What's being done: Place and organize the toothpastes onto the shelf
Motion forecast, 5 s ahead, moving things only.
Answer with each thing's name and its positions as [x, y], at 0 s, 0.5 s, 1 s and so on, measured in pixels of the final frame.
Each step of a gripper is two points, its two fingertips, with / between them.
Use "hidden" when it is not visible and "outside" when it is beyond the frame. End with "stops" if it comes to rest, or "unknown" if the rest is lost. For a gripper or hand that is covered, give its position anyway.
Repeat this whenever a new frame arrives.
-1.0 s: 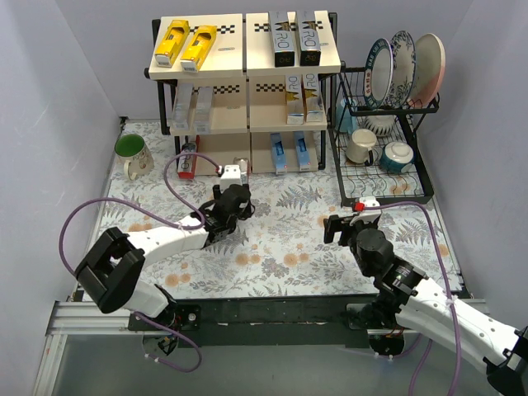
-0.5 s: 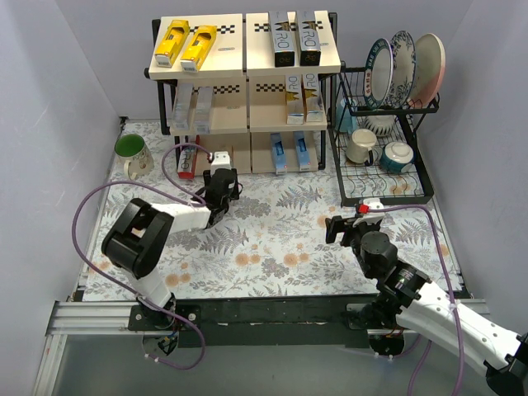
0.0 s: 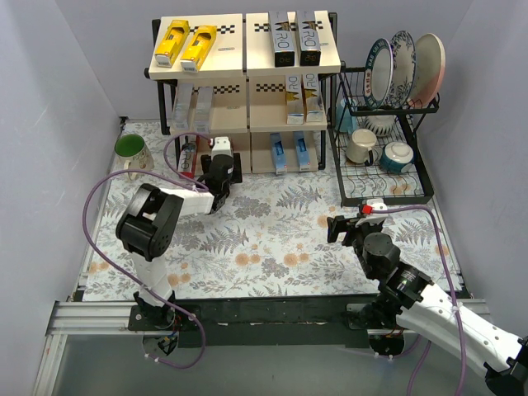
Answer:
red and silver toothpaste box: [227, 159] [227, 160] [228, 160] [228, 160] [228, 160] [224, 161] [220, 162] [211, 160] [205, 159] stops
robot's left gripper: [215, 169]/[234, 168] [211, 172]/[237, 166] [216, 200]/[234, 184] [224, 199]/[233, 180] [226, 190]/[231, 174] [227, 185]/[230, 173] [225, 180]/[227, 172] [208, 179]/[209, 172] [203, 183]/[205, 170] [202, 185]/[205, 169] [201, 183]/[203, 165]

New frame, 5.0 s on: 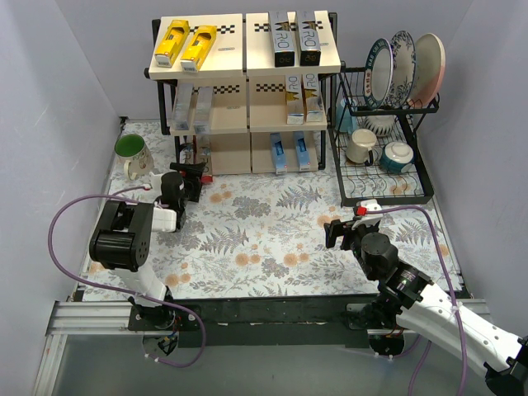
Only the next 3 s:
robot's left gripper: [200, 182]/[203, 164] [198, 179]/[200, 159] [189, 181]/[195, 158] [129, 159]/[154, 139] [83, 172]/[117, 153] [82, 178]/[118, 159] [87, 178]/[122, 160]
robot's right gripper: [325, 223]/[352, 218] [325, 224]/[352, 218] [326, 223]/[353, 217] [347, 203]/[378, 203] [371, 192]/[405, 195] [370, 189]/[405, 191] [365, 187]/[400, 189]

